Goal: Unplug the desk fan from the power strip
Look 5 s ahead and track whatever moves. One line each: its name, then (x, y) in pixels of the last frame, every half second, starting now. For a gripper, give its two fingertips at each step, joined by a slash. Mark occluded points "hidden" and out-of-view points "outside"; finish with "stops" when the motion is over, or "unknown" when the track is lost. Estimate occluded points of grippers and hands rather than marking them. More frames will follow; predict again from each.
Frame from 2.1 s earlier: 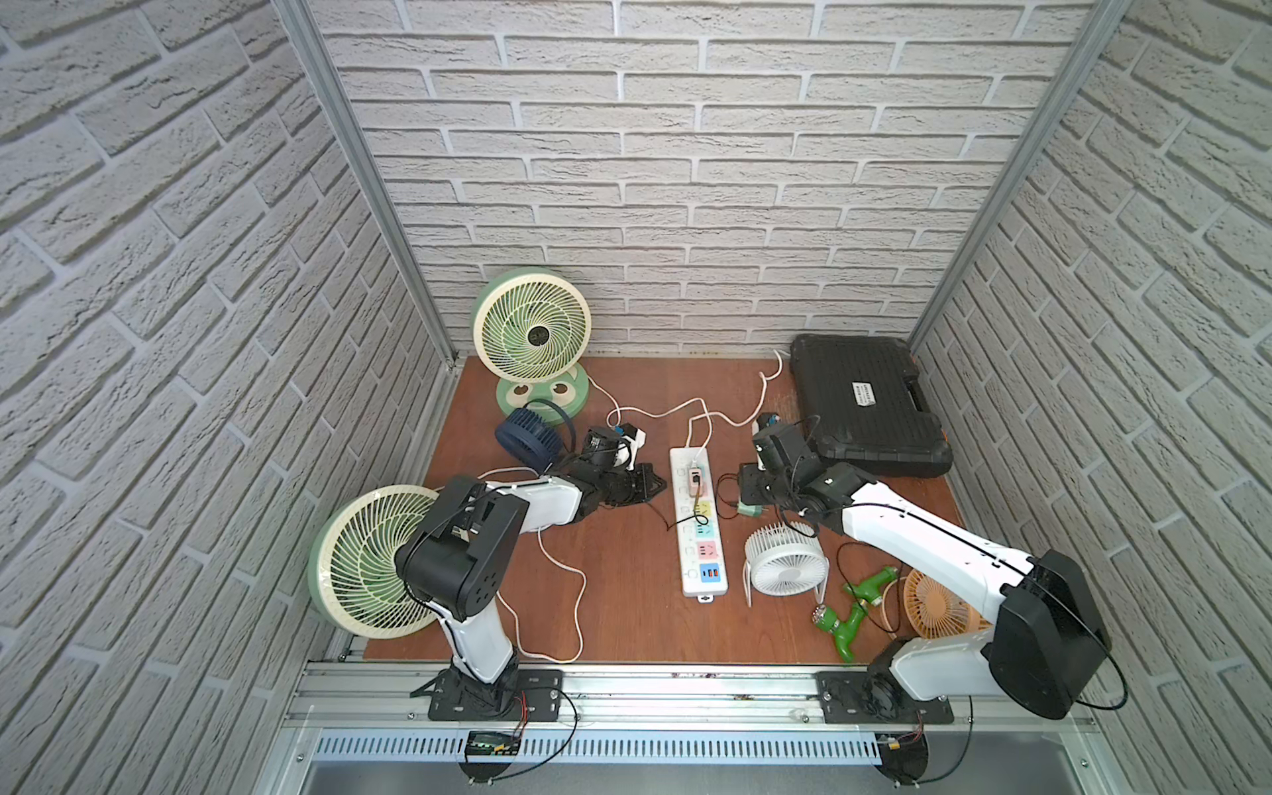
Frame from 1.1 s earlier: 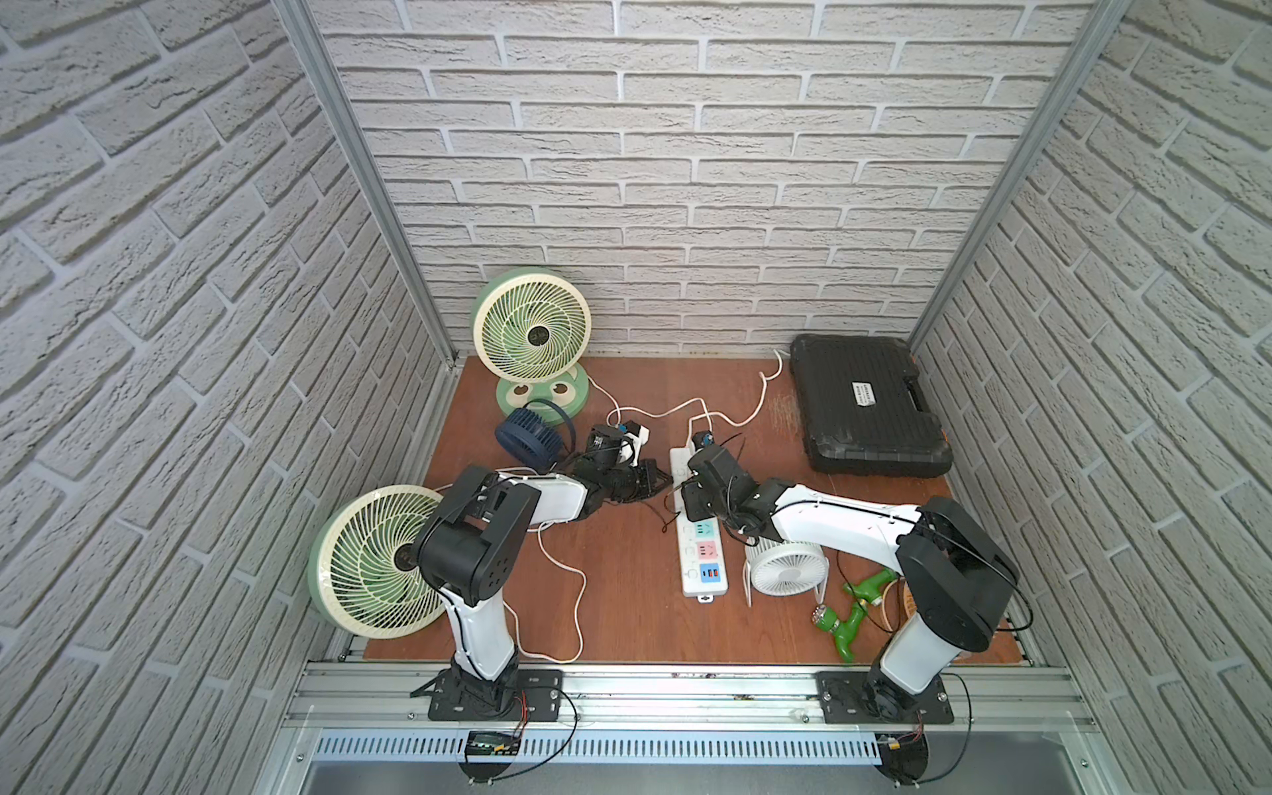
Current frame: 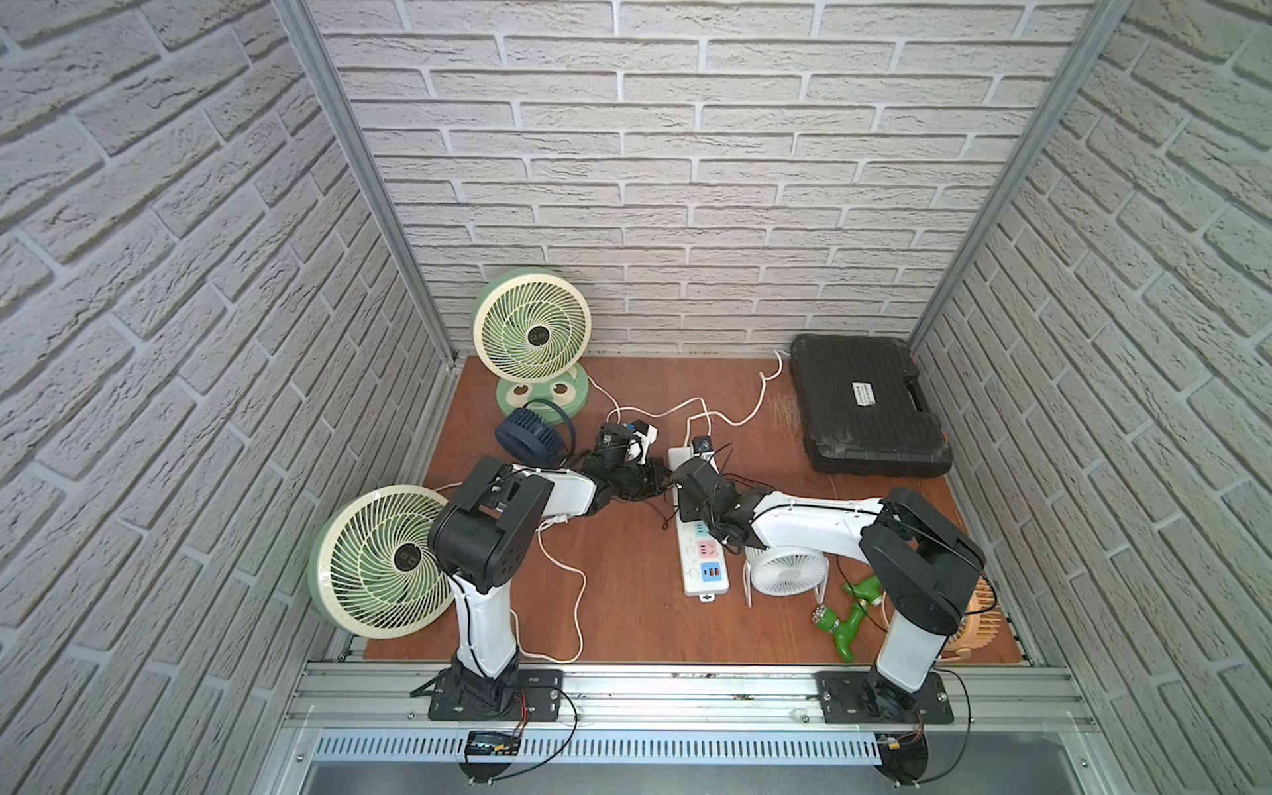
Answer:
robot's left gripper: (680, 480)/(681, 480) (684, 478)/(684, 478) (685, 478)/(686, 478) (685, 478)/(685, 478) (685, 478)/(685, 478) (685, 479)/(686, 479) (684, 480)/(685, 479) (683, 480)/(683, 480) (664, 462)/(665, 462) (602, 446)/(603, 446) (561, 459)/(562, 459)
robot's right gripper: (685, 485)/(699, 483) (682, 486)/(695, 484) (682, 489)/(696, 487) (682, 488)/(696, 486) (685, 489)/(699, 487) (686, 490)/(700, 489) (683, 489)/(697, 487) (686, 480)/(700, 478) (683, 473)/(697, 471) (646, 466)/(659, 464) (611, 460)/(623, 458)

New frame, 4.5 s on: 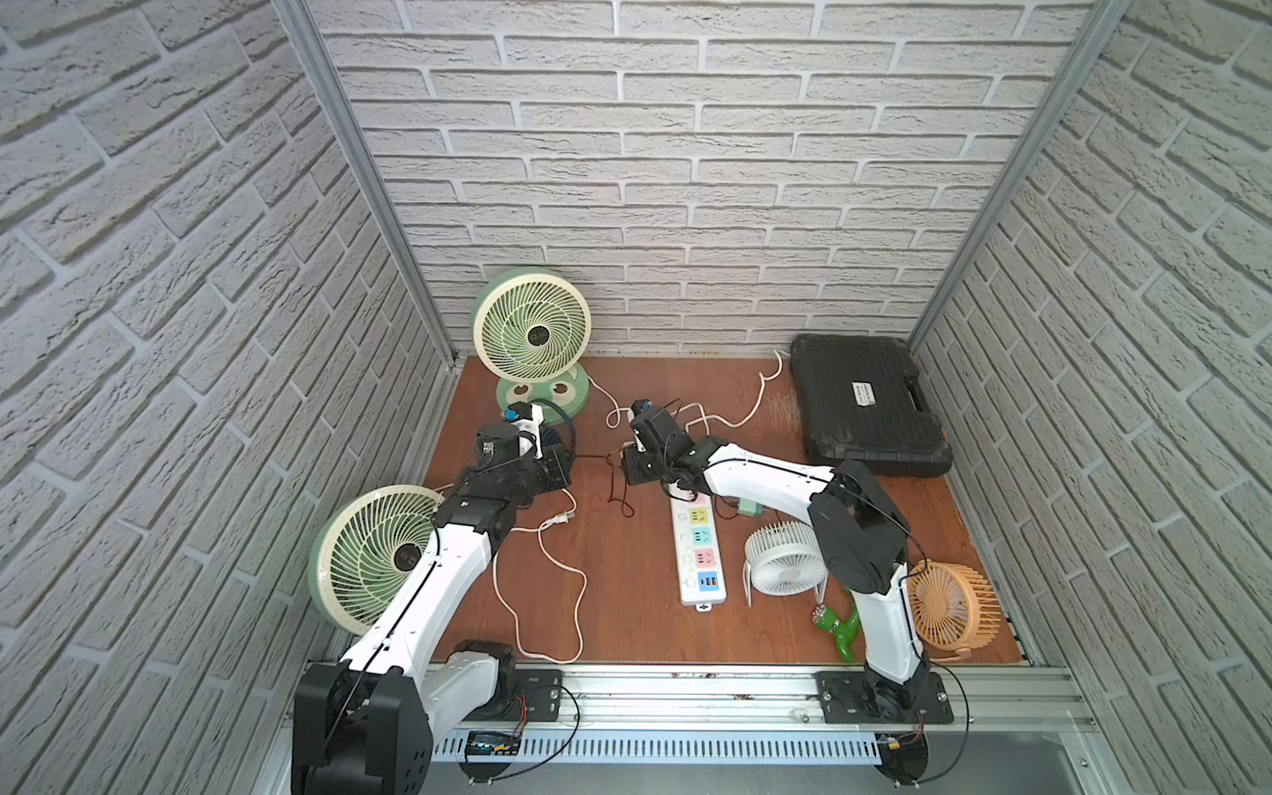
robot's left gripper: (602, 446)/(603, 446) (561, 459)/(562, 459) (561, 463)/(561, 463) (563, 464)/(564, 464) (577, 466)/(578, 466) (622, 466)/(623, 465) (652, 459)/(652, 458) (673, 466)/(673, 465) stops
robot's right gripper: (645, 466)/(659, 464) (611, 460)/(622, 458) (606, 463)/(620, 460) (621, 450)/(644, 447) (652, 440)/(675, 434) (681, 447)/(705, 442) (689, 472)/(710, 469) (683, 471)/(697, 470) (683, 473)/(692, 472) stops

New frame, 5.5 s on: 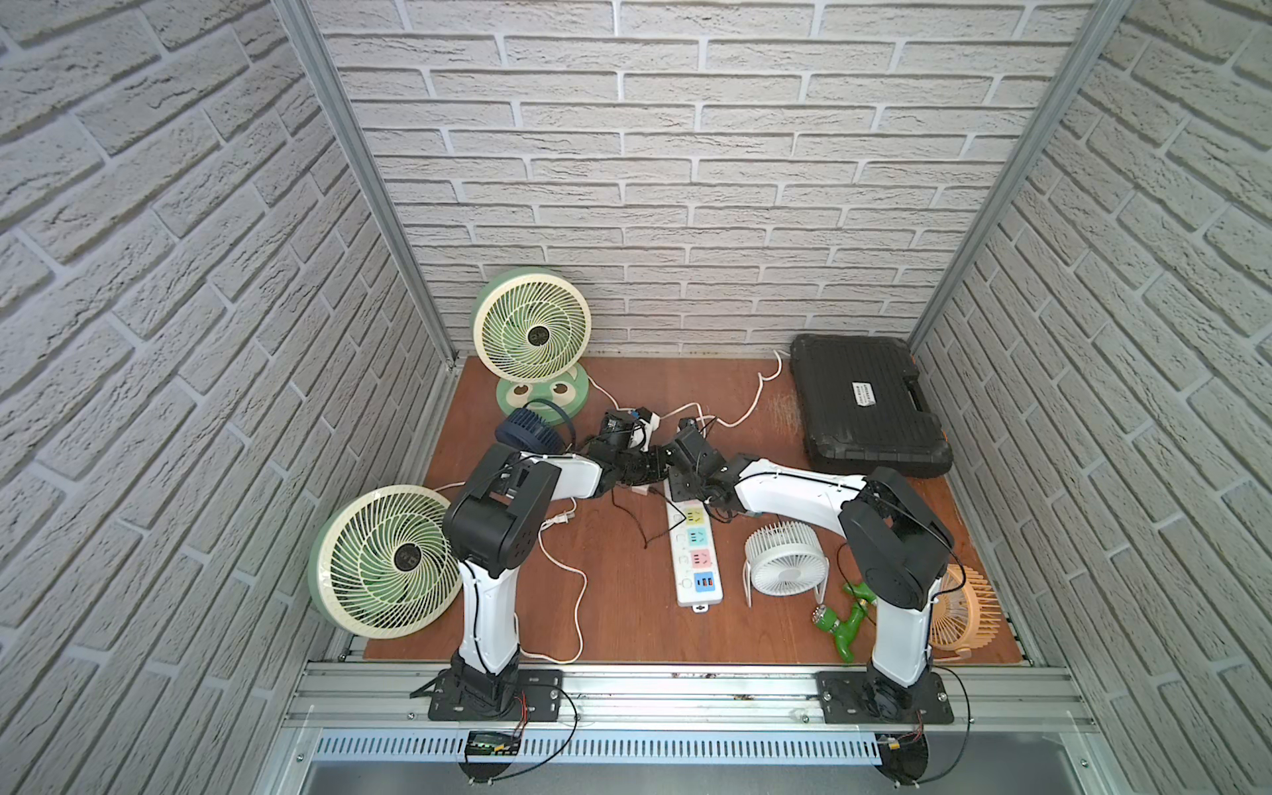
robot's left gripper: (678, 467)/(679, 467) (678, 467)/(679, 467) (676, 467)/(677, 467) (656, 446)/(657, 446) (599, 453)/(600, 453) (578, 461)/(579, 461) (574, 463)/(575, 463) (564, 466)/(571, 464) (552, 466)/(562, 463) (508, 466)/(547, 461) (507, 472)/(552, 472)
robot's right gripper: (680, 471)/(687, 470) (681, 472)/(688, 471) (692, 455)/(699, 455) (684, 420)/(690, 420) (643, 417)/(649, 417) (625, 421)/(633, 421) (624, 430)/(643, 429) (670, 406)/(696, 406) (714, 406)/(740, 407) (803, 433)/(844, 438) (808, 462)/(852, 462)

